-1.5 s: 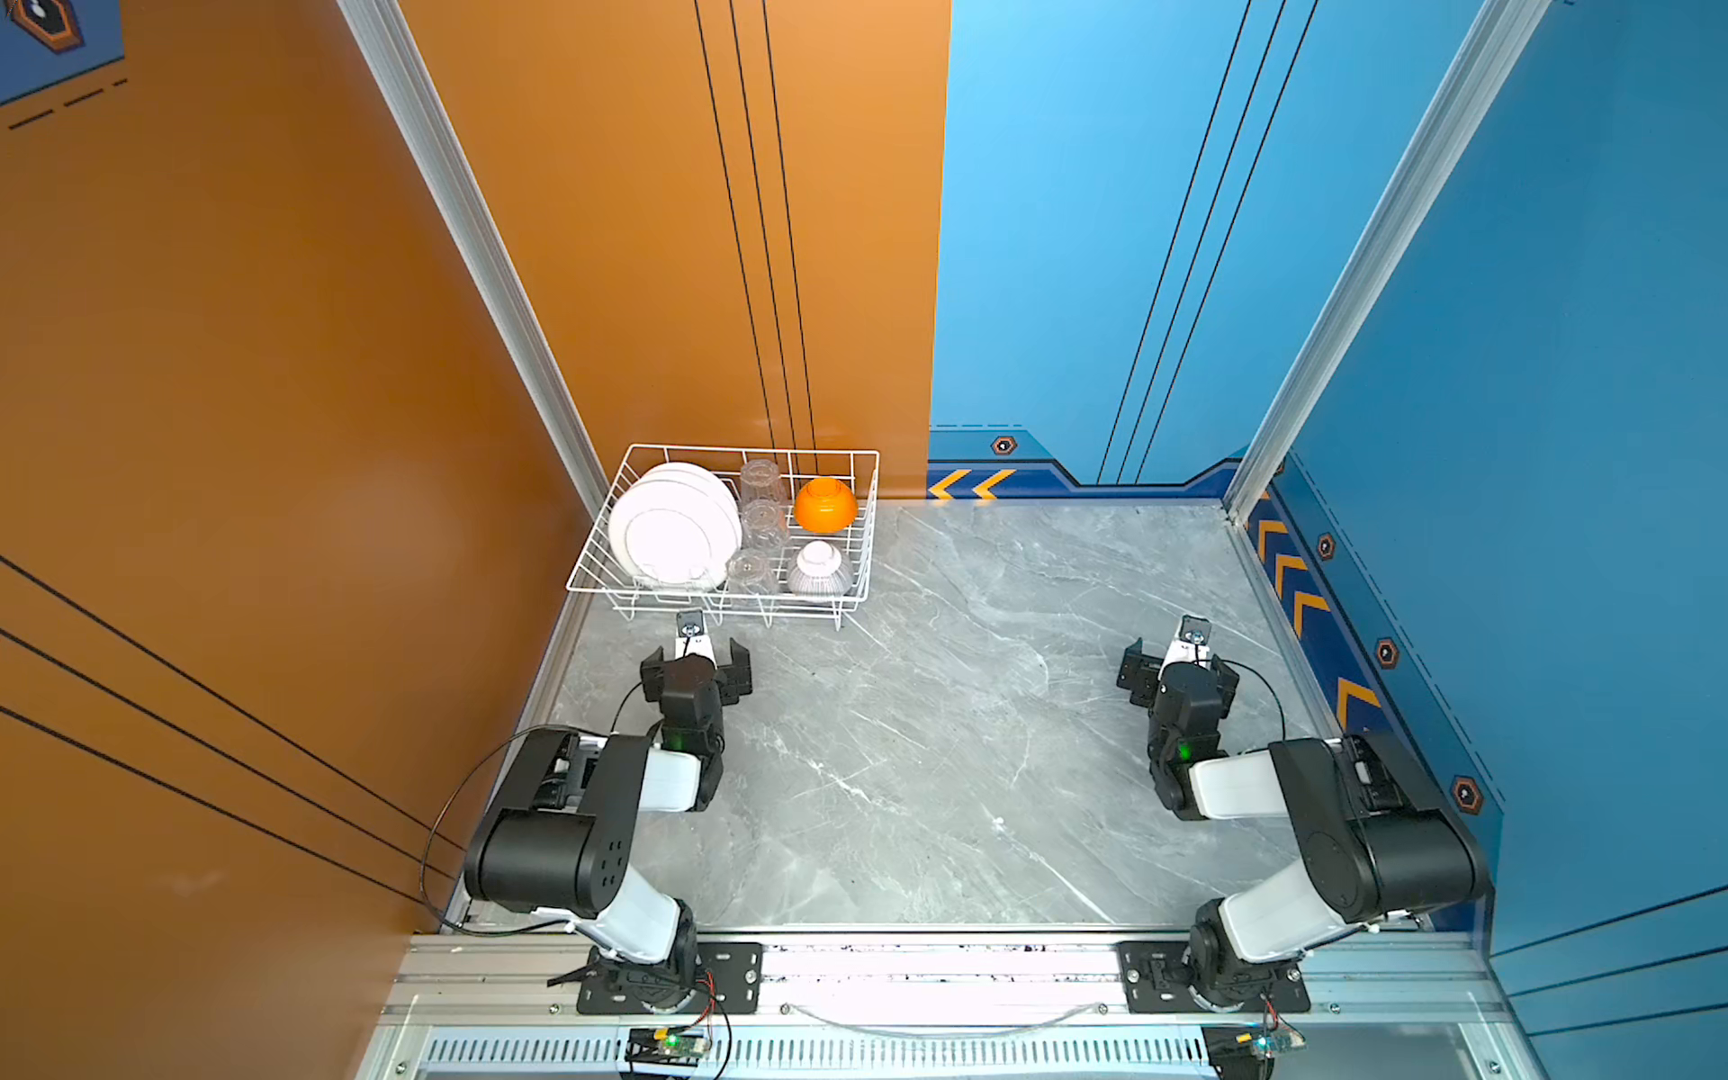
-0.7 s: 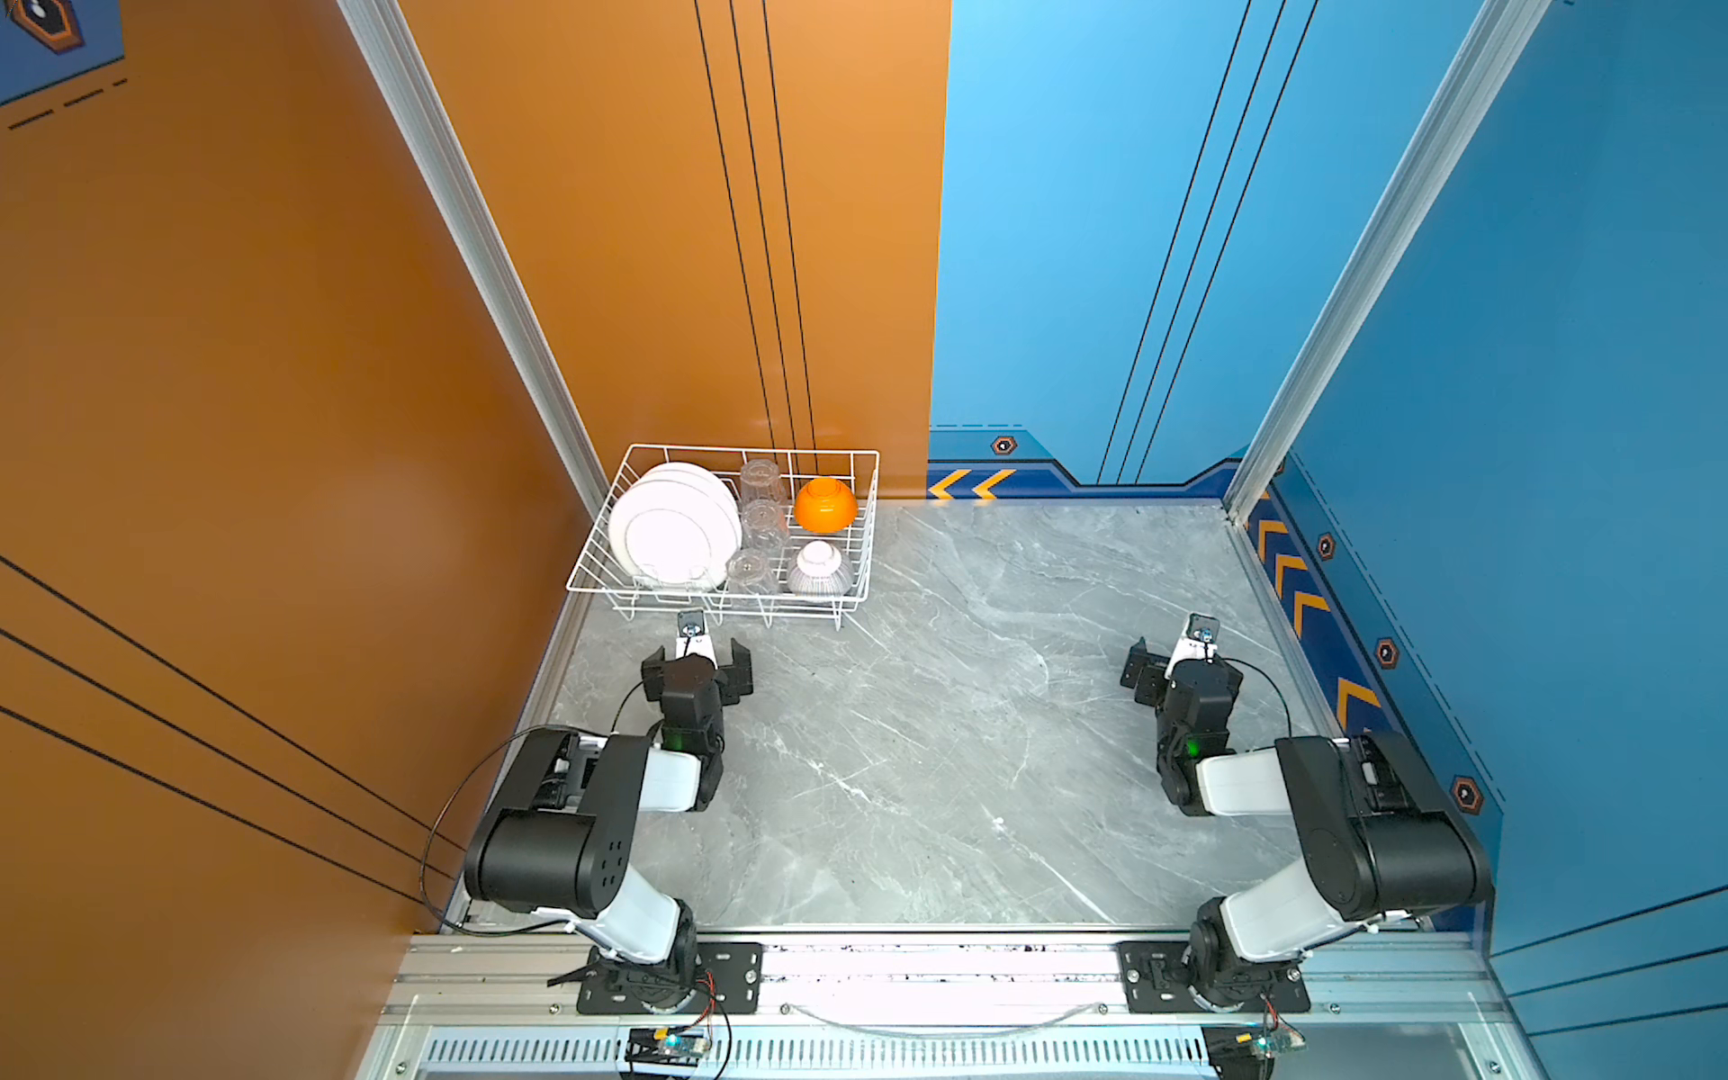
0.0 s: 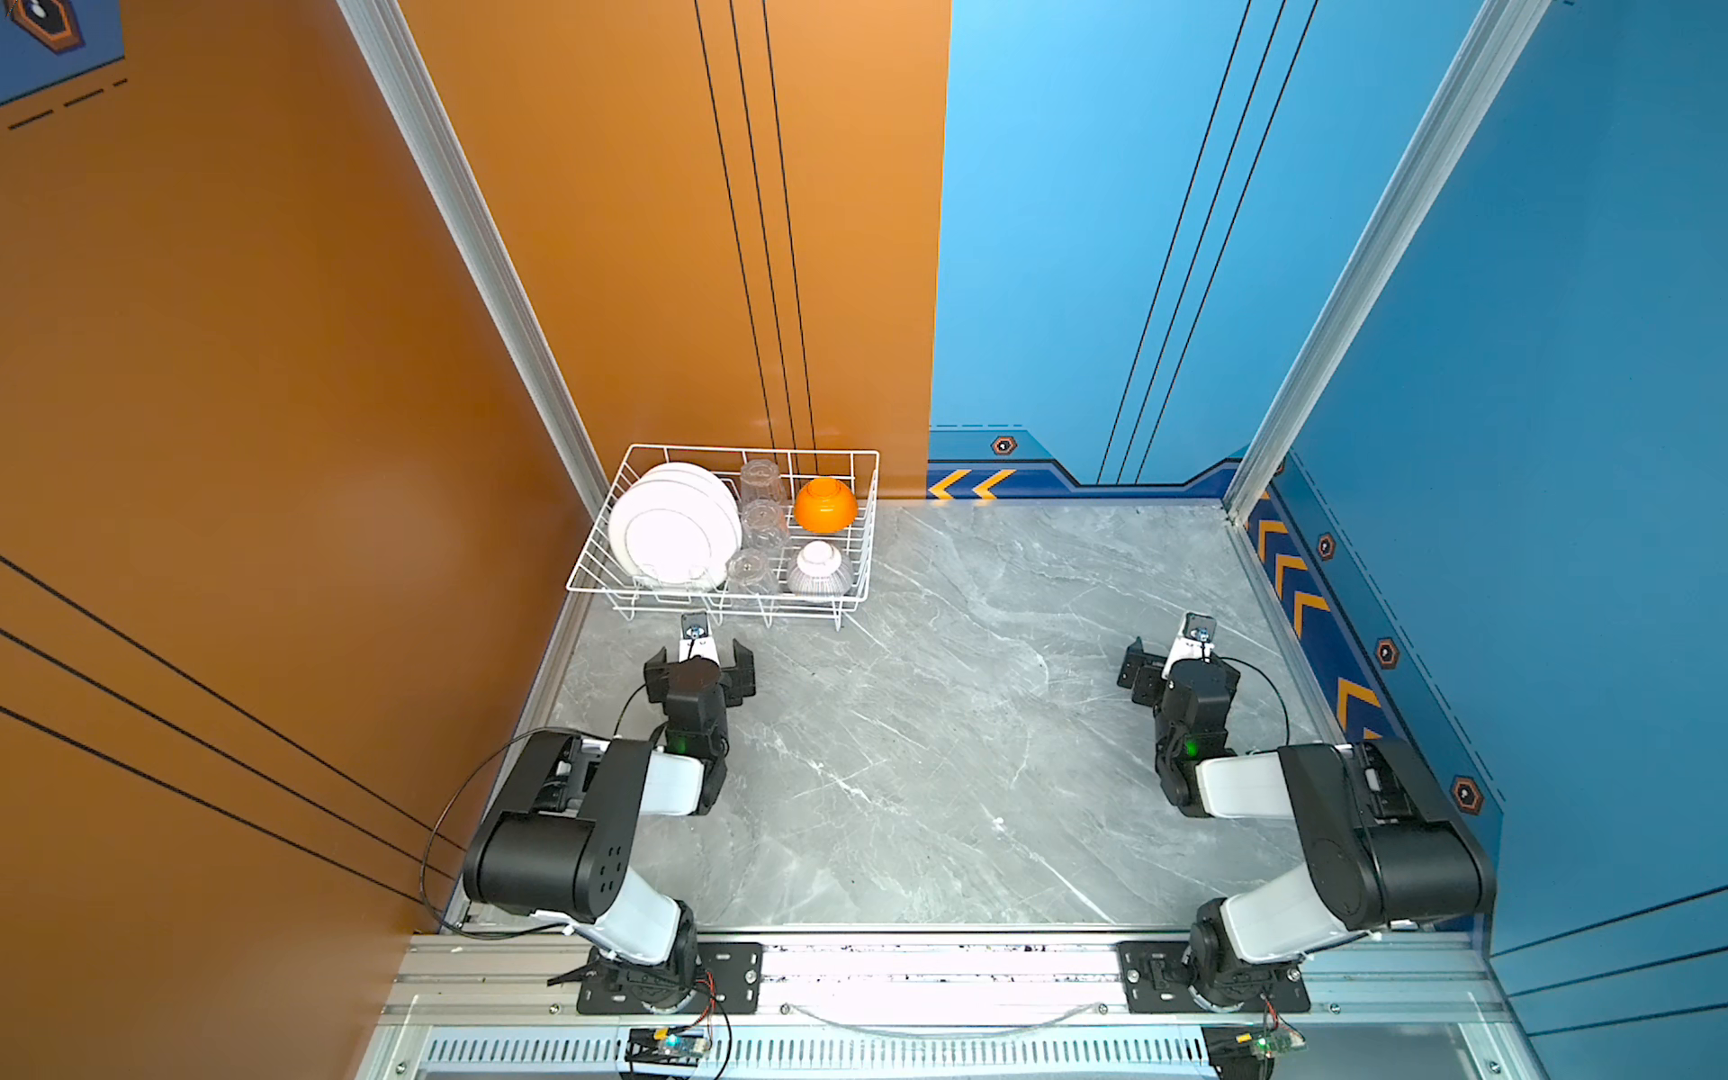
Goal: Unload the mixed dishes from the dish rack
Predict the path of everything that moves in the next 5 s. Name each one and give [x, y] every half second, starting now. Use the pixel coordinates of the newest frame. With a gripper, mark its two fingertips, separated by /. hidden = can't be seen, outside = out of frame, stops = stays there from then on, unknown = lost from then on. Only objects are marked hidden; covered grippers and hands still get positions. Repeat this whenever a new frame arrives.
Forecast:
white wire dish rack: [734, 537] [734, 537] [734, 537] [734, 537] [734, 537] [734, 537] [734, 537] [743, 539] [773, 550] [817, 573] [860, 595]
watermelon pattern plate: [667, 537] [667, 537] [667, 537] [667, 537] [667, 537] [667, 537] [667, 537] [679, 541] [713, 555] [753, 574] [794, 594]
white plate: [675, 526] [675, 526] [675, 526] [675, 526] [675, 526] [675, 526] [675, 526] [686, 530] [719, 543] [760, 562] [801, 581]
white plate: [686, 516] [686, 516] [686, 516] [686, 516] [686, 516] [686, 516] [686, 516] [693, 519] [722, 532] [764, 550] [806, 568]
orange bowl: [824, 505] [824, 505] [824, 505] [824, 505] [824, 505] [824, 505] [824, 505] [830, 504] [858, 514] [903, 539] [948, 564]
pale ribbed bowl: [818, 567] [818, 567] [818, 567] [818, 567] [818, 567] [818, 567] [818, 567] [829, 566] [862, 579] [903, 610] [945, 642]
clear glass: [753, 564] [753, 564] [753, 564] [753, 564] [753, 564] [753, 564] [753, 564] [766, 566] [799, 580] [838, 608] [878, 636]
clear glass: [761, 489] [761, 489] [761, 489] [761, 489] [761, 489] [761, 489] [761, 489] [768, 490] [796, 501] [842, 522] [888, 542]
clear glass: [764, 524] [764, 524] [764, 524] [764, 524] [764, 524] [764, 524] [764, 524] [773, 525] [803, 537] [846, 561] [889, 584]
robot's left gripper: [668, 651]/[734, 644] [662, 653]/[730, 644] [668, 637]/[741, 621] [705, 659]/[778, 648] stops
robot's right gripper: [1139, 641]/[1208, 657] [1088, 599]/[1161, 603] [953, 583]/[1016, 576] [865, 592]/[904, 589] [845, 576]/[874, 575] [860, 565]/[876, 563] [865, 565]/[879, 563] [877, 563]/[889, 561] [912, 570]/[921, 570] [969, 605]/[975, 605] [1009, 656]/[1016, 657]

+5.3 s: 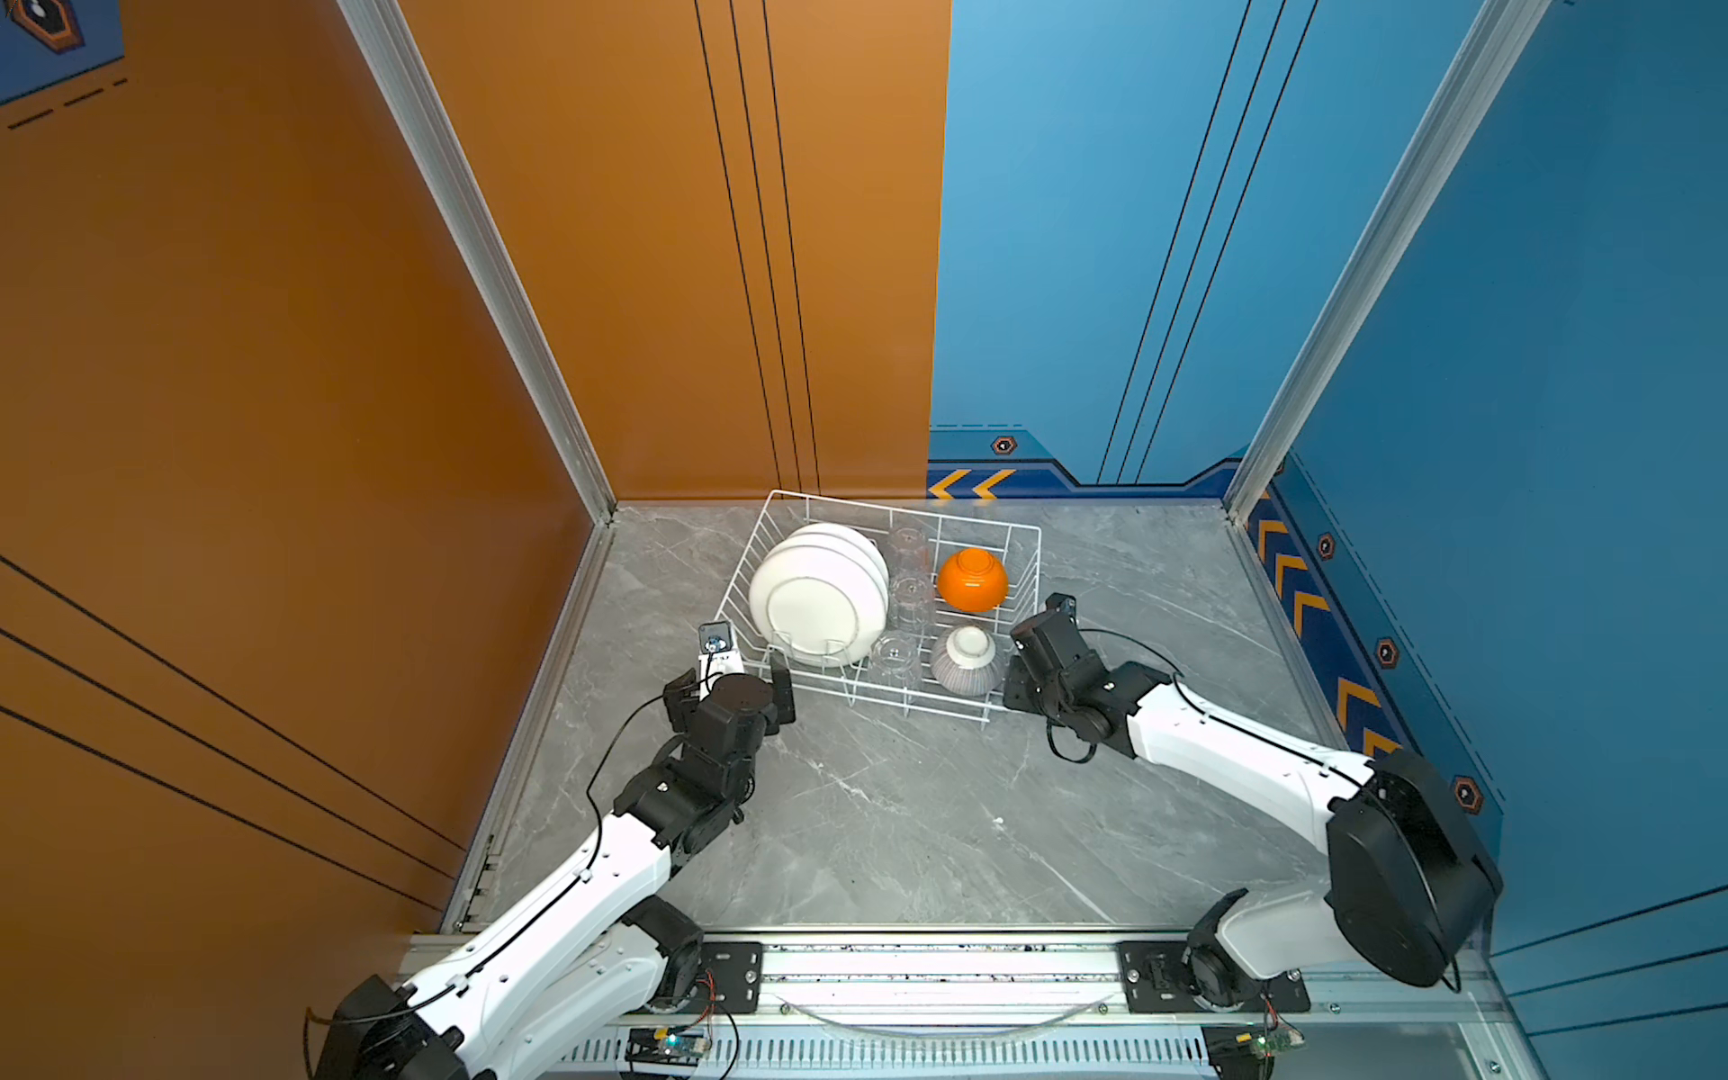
white wire dish rack: [883, 607] [911, 624] [939, 640] [967, 656] [991, 661] [991, 661] [991, 661] [989, 661] [988, 661] [980, 670] [972, 686]
watermelon pattern plate: [815, 605] [843, 624] [871, 643] [899, 661] [923, 670] [923, 670] [922, 670] [915, 668] [908, 667] [898, 665] [894, 664]
white plate: [824, 591] [850, 609] [876, 627] [902, 645] stops
white plate: [829, 578] [854, 595] [879, 612] [904, 629] [926, 637] stops
orange bowl: [972, 578] [996, 589] [1021, 601] [1045, 613] [1061, 613] hidden hidden hidden hidden [1064, 653] [1072, 675]
pale ribbed bowl: [967, 659] [997, 673] [1028, 688] [1058, 702] [1083, 705] [1083, 705] [1083, 705] [1081, 705] [1080, 706] [1067, 720] [1053, 759]
clear glass: [899, 651] [929, 669] [959, 687] [988, 705] [1015, 713] [1015, 713] [1015, 713] [1012, 713] [1008, 713] [996, 723] [972, 745]
clear glass: [913, 553] [936, 568] [959, 582] [983, 597] [999, 602] [999, 602] [999, 602] hidden hidden hidden hidden
clear glass: [913, 597] [940, 613] [968, 629] [996, 645] [1018, 651] [1018, 651] [1018, 651] hidden hidden [1004, 675] [1002, 686]
robot's left gripper: [698, 672]/[773, 663] [701, 644]/[776, 637] [716, 655]/[789, 654] [730, 663]/[800, 663] [749, 677]/[816, 678] [759, 670]/[825, 669] [769, 655]/[837, 656] [776, 646]/[844, 647] [781, 619]/[850, 623] stops
robot's right gripper: [1021, 682]/[1027, 683] [1057, 719]/[1062, 720] [1104, 730]/[1109, 733] [1127, 727]/[1138, 732] [1153, 713]/[1195, 735] [1047, 652]/[1088, 659] [972, 659]/[1005, 645] [962, 673]/[983, 656] [951, 678]/[966, 662] [936, 674]/[945, 661] [924, 669]/[928, 662]

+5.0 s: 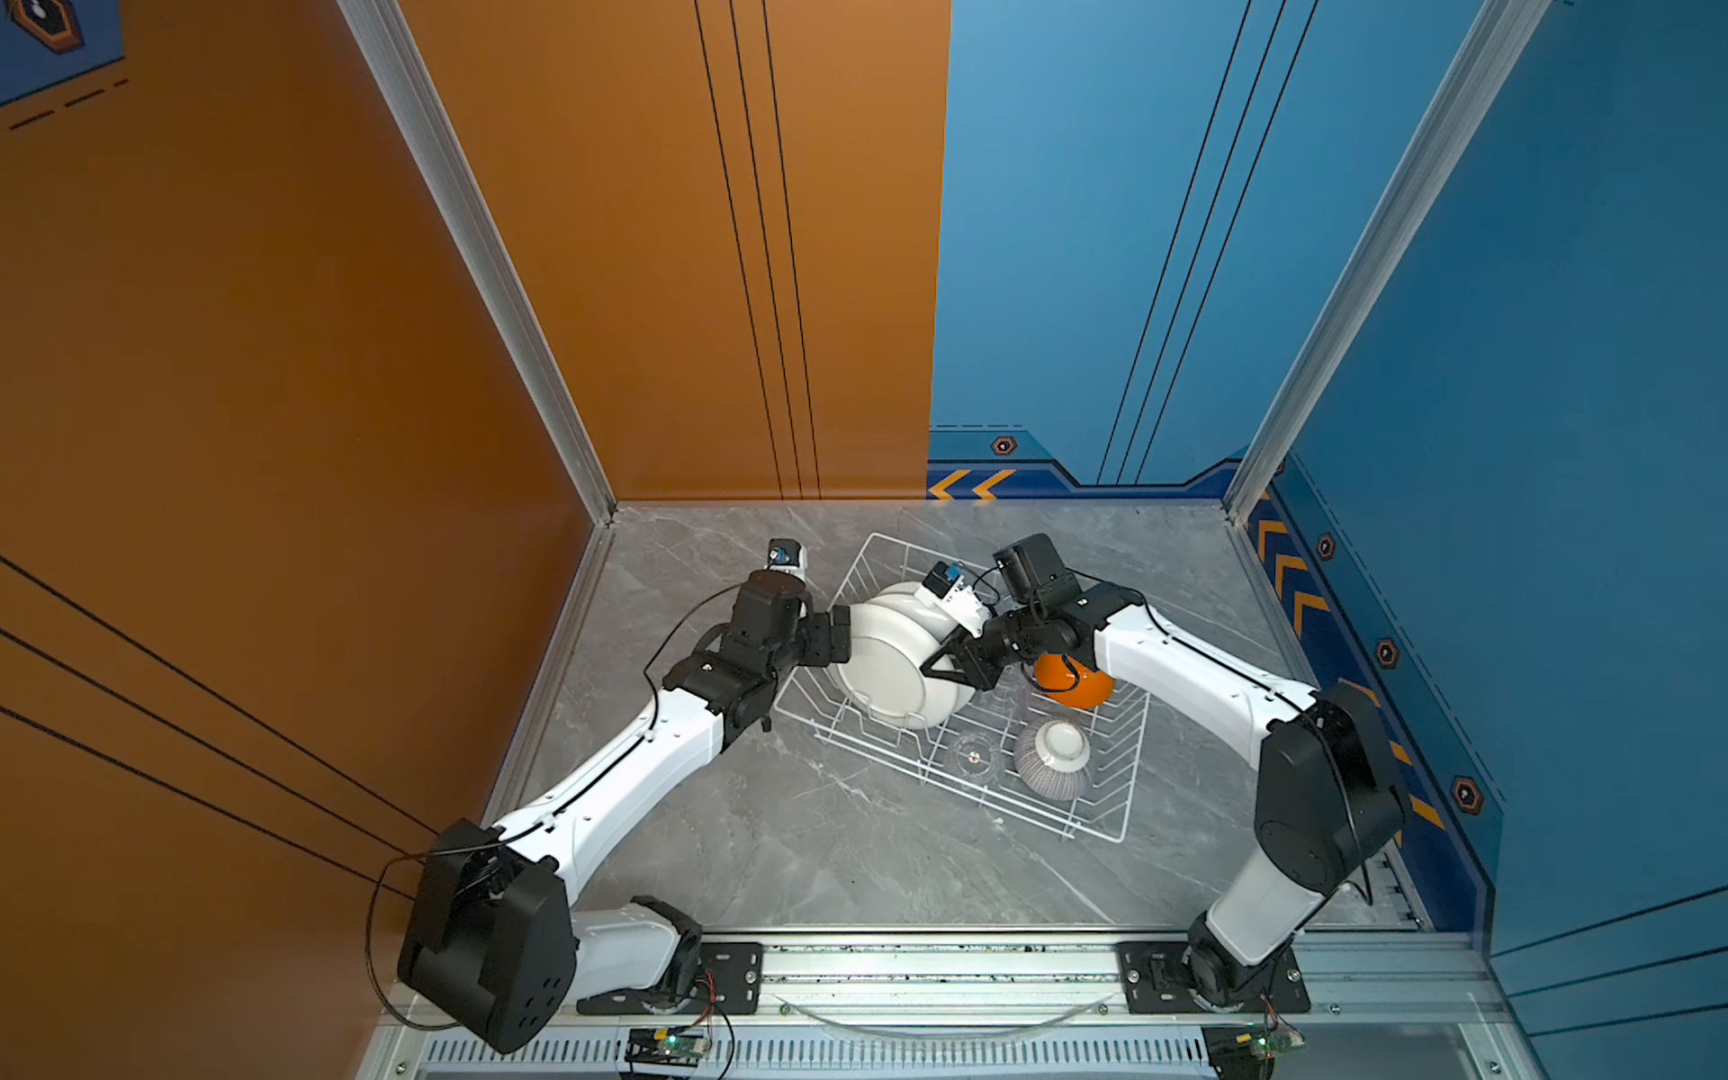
watermelon pattern plate: [894, 664] [894, 661] [894, 657] [896, 651] [907, 633] [913, 624] [915, 615] [924, 596] [933, 577] [951, 551] [977, 529]
orange bowl: [1072, 675] [1074, 675] [1076, 675] [1080, 677] [1096, 687] stops
robot's left gripper: [778, 610]/[846, 613] [778, 609]/[845, 612] [775, 605]/[844, 608] [773, 603]/[842, 605] [770, 605]/[839, 606] [767, 605]/[837, 606] [775, 606]/[846, 610] [803, 600]/[874, 614] [831, 598]/[901, 621] [881, 598]/[947, 640] [930, 595]/[992, 644]
robot's right gripper: [923, 670]/[928, 663] [923, 663]/[926, 657] [920, 647]/[924, 643] [922, 638]/[926, 634] [936, 616]/[941, 613] [938, 604]/[943, 602] [940, 595]/[945, 594] [957, 571]/[962, 571] [962, 556]/[966, 557] [980, 527]/[984, 528] [999, 509]/[1003, 510]

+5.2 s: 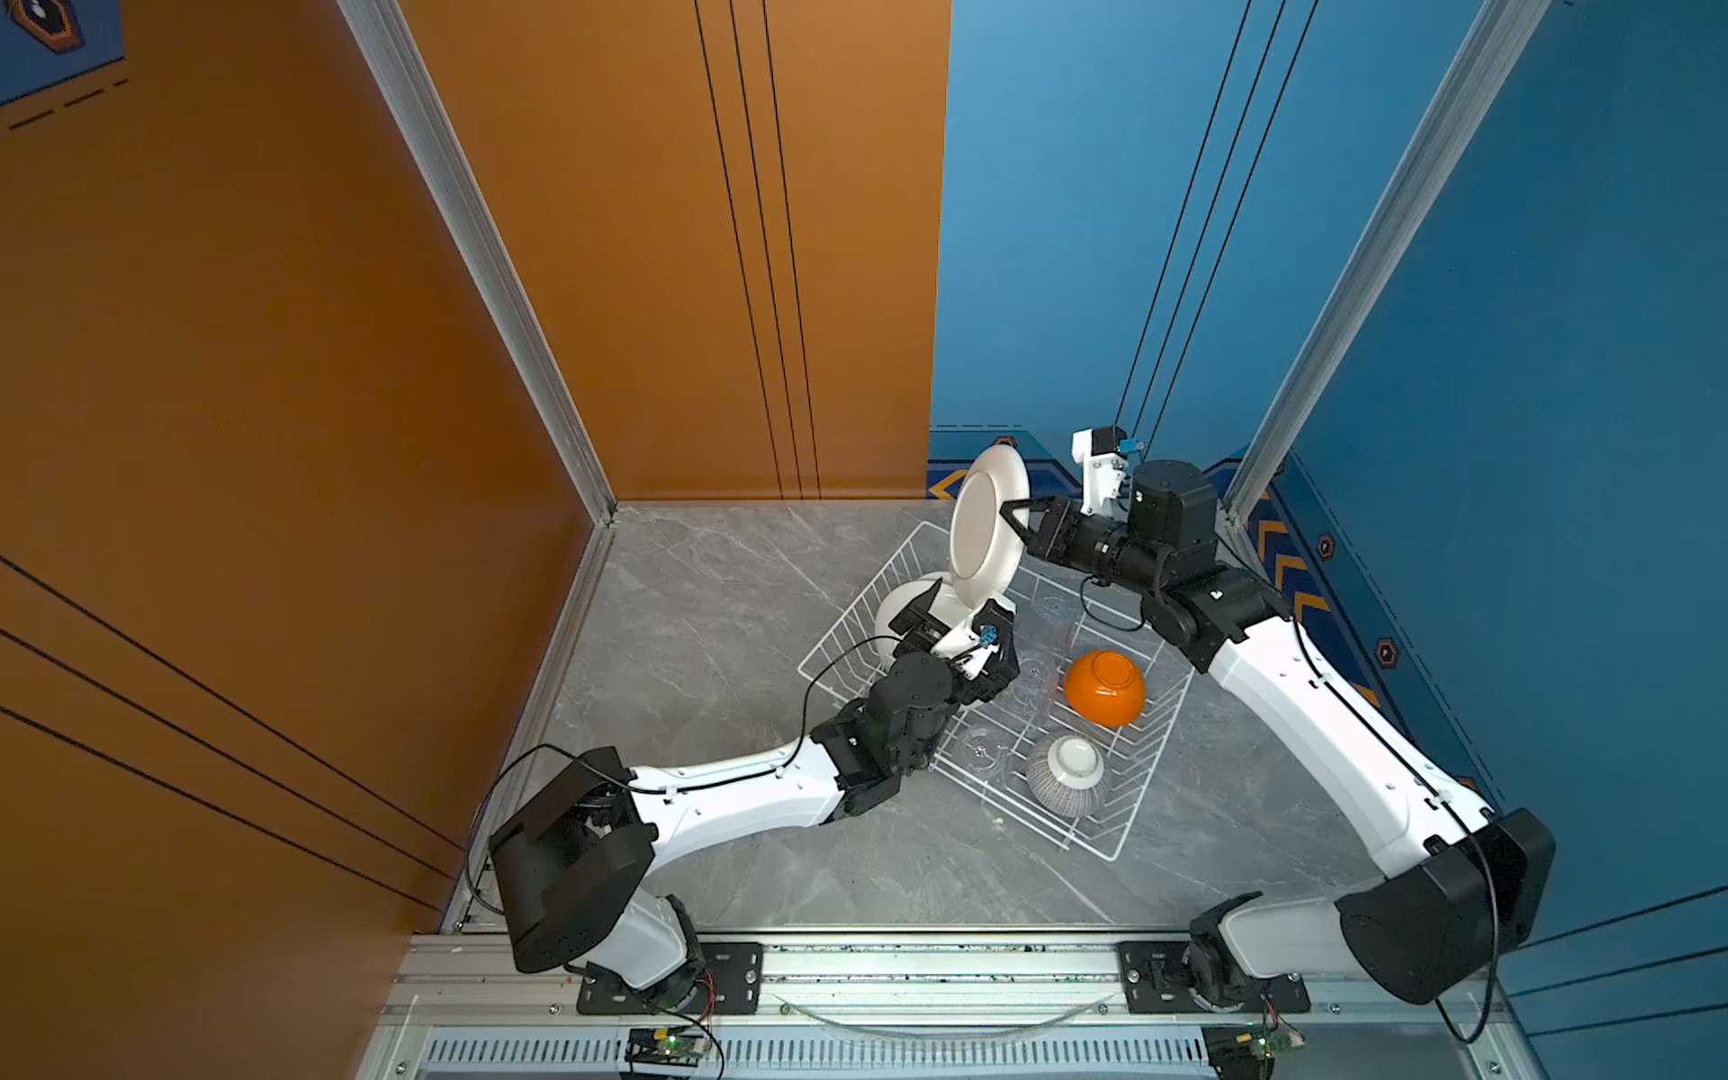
watermelon pattern plate: [988, 524] [996, 529] [999, 535] [991, 537] [991, 545] [988, 545] [975, 542] [961, 539] [940, 525] [848, 506] [721, 540]
robot's left gripper: [944, 583]/[1008, 628] [956, 556]/[1025, 592] [971, 558]/[1007, 575] [978, 558]/[998, 567] [974, 559]/[985, 564] [972, 559]/[982, 562] [963, 559]/[972, 562] [952, 549]/[960, 551] [934, 538]/[943, 542] [833, 519]/[845, 520] [693, 561]/[704, 558]
robot's right gripper: [1003, 508]/[1008, 510] [1013, 514]/[1018, 516] [1017, 521]/[1020, 523] [1014, 520]/[1018, 523] [1016, 523]/[1019, 527] [1016, 523]/[1018, 527] [1032, 487]/[1043, 504] [1055, 496]/[1071, 514] [1060, 509]/[1078, 526] [1058, 520]/[1081, 536] [1050, 555]/[1085, 570]

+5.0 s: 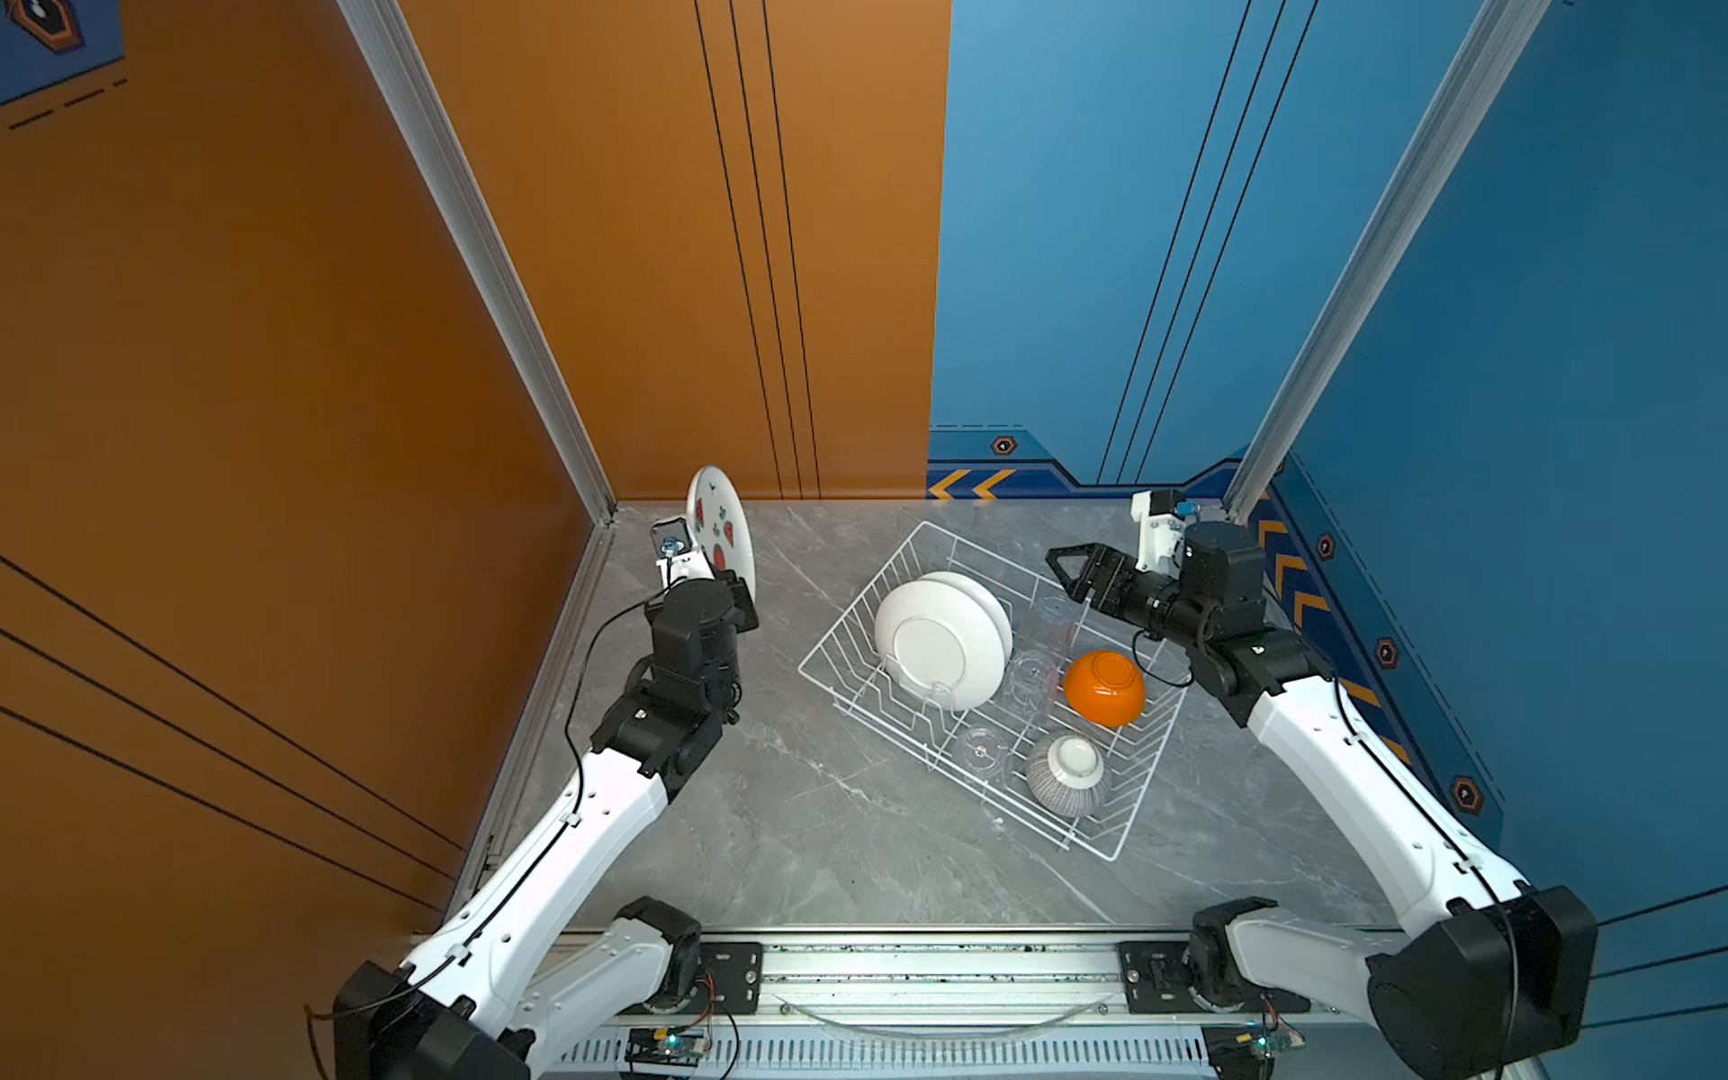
watermelon pattern plate: [721, 540] [689, 621] [693, 656] [693, 671] [704, 685] [711, 683] [713, 679] [716, 681] stops
robot's left gripper: [693, 561]/[704, 558] [656, 633]/[666, 628] [662, 671]/[669, 664] [661, 684]/[668, 677] [673, 699]/[679, 693] [676, 698]/[682, 691] [681, 695]/[686, 688] [684, 699]/[691, 687] [672, 747]/[688, 721] [663, 748]/[698, 693] [683, 740]/[728, 692]
robot's right gripper: [1050, 555]/[1085, 570] [1049, 585]/[1089, 597] [1048, 597]/[1089, 607] [1047, 604]/[1089, 614] [1046, 608]/[1088, 618] [1044, 612]/[1086, 623] [1045, 615]/[1087, 626] [1043, 617]/[1085, 629] [1045, 618]/[1087, 631] [1023, 624]/[1066, 634] [974, 626]/[1011, 623]

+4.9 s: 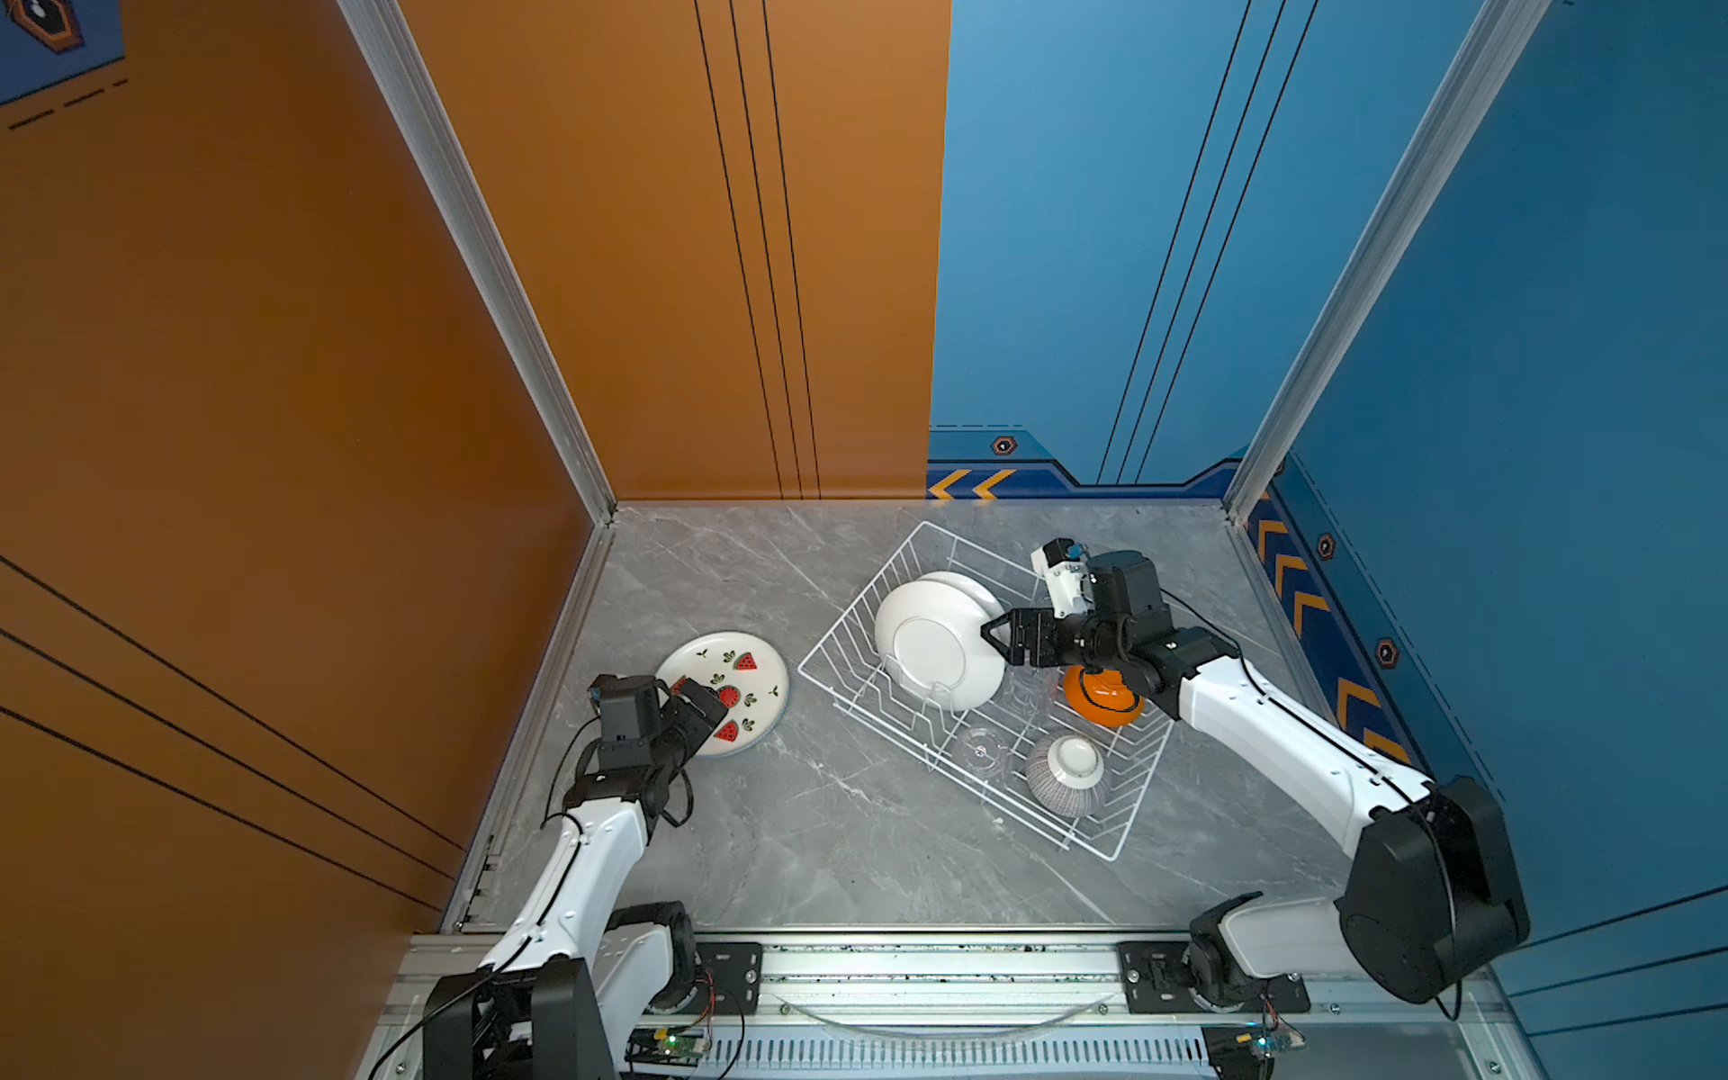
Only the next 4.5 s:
white plate: [940, 645] [938, 645] [934, 645] [932, 644] [928, 639] [923, 634] [921, 630] [919, 624] [920, 616] [934, 595]
robot's left gripper: [673, 745]/[714, 693] [713, 696]/[769, 662] [735, 680]/[794, 652] [757, 664]/[817, 642] [792, 652]/[854, 639] [823, 641]/[885, 635] [828, 641]/[890, 637] stops
robot's right gripper: [982, 630]/[1024, 629] [956, 625]/[982, 618] [941, 633]/[965, 624] [937, 636]/[954, 629] [936, 626]/[947, 621] [931, 618]/[938, 615] [926, 610]/[931, 607] [924, 607]/[928, 605] [923, 594]/[926, 592] [929, 581]/[932, 581]

